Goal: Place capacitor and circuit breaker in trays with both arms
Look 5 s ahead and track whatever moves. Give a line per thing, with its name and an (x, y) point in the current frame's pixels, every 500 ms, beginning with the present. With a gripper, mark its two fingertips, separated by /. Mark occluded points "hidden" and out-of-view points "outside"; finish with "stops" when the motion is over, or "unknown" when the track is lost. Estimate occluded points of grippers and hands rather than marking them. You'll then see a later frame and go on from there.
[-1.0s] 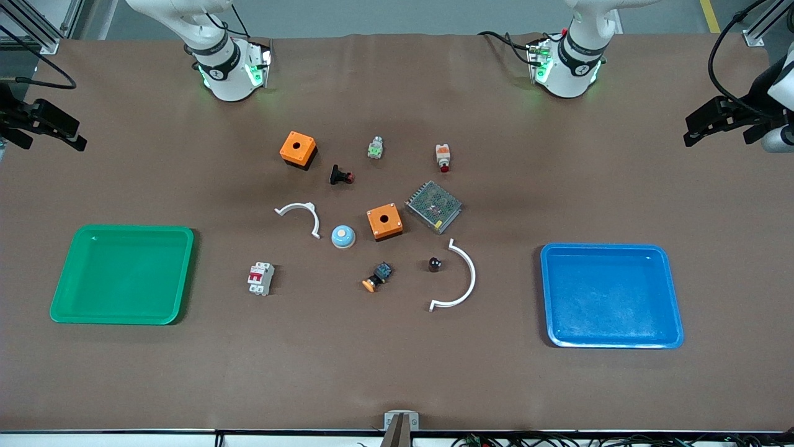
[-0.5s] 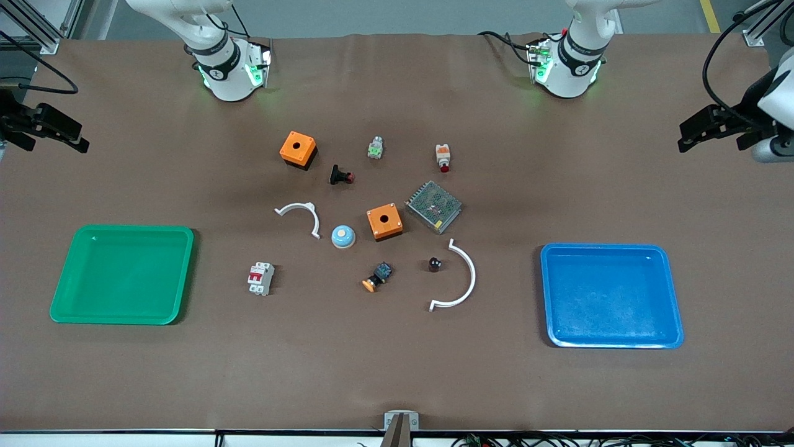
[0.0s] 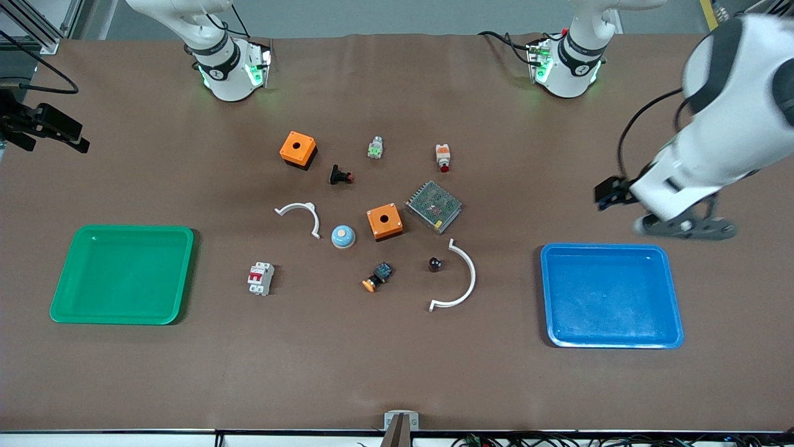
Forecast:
white circuit breaker with red switch: (261, 278) (261, 278) (261, 278) (261, 278) (261, 278) (261, 279) (260, 279) (243, 281) (175, 284) (106, 281) (118, 279)
small black capacitor: (434, 263) (434, 263) hidden hidden hidden hidden hidden hidden hidden hidden (604, 293)
robot's left gripper: (601, 206)/(650, 210) (508, 244)/(549, 246) (455, 262)/(490, 258) (421, 265)/(447, 263) (423, 264)/(443, 262) (428, 267)/(440, 266) (500, 284)/(513, 282) (591, 292)/(604, 289) (599, 296)/(611, 292) (598, 301)/(631, 290) (640, 273)/(684, 262)
robot's right gripper: (36, 147)/(86, 149) (55, 184)/(102, 187) (130, 228)/(170, 231) (226, 259)/(261, 262) (230, 278)/(262, 281) (237, 285)/(269, 288) (243, 281)/(272, 284) (249, 284)/(263, 285) (159, 289)/(175, 291) (102, 285)/(117, 286) (115, 283)/(130, 284)

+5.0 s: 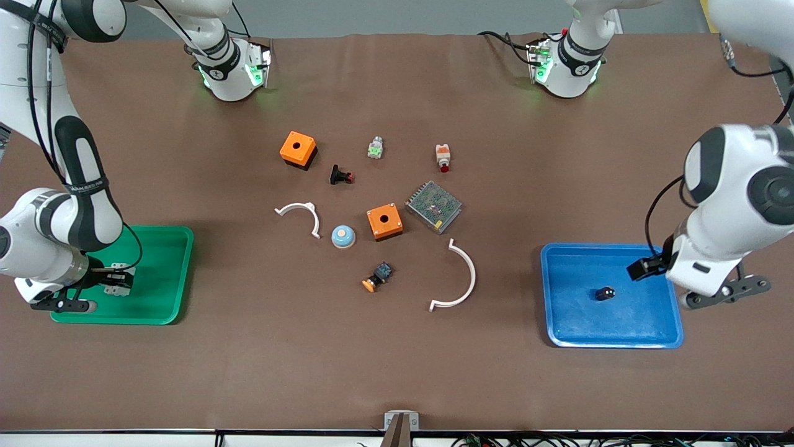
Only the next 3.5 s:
robot's left gripper: (638, 276)/(681, 264) (676, 216)/(730, 208) (704, 168)/(760, 163) (692, 162)/(745, 159) (692, 161)/(745, 158) (694, 153)/(748, 150) stops
robot's right gripper: (114, 283)/(129, 284) (116, 283)/(134, 283) (97, 286)/(131, 285) (82, 271)/(121, 272) (78, 232)/(121, 232) (75, 216)/(120, 215) (66, 218)/(112, 217) (62, 209)/(109, 207)

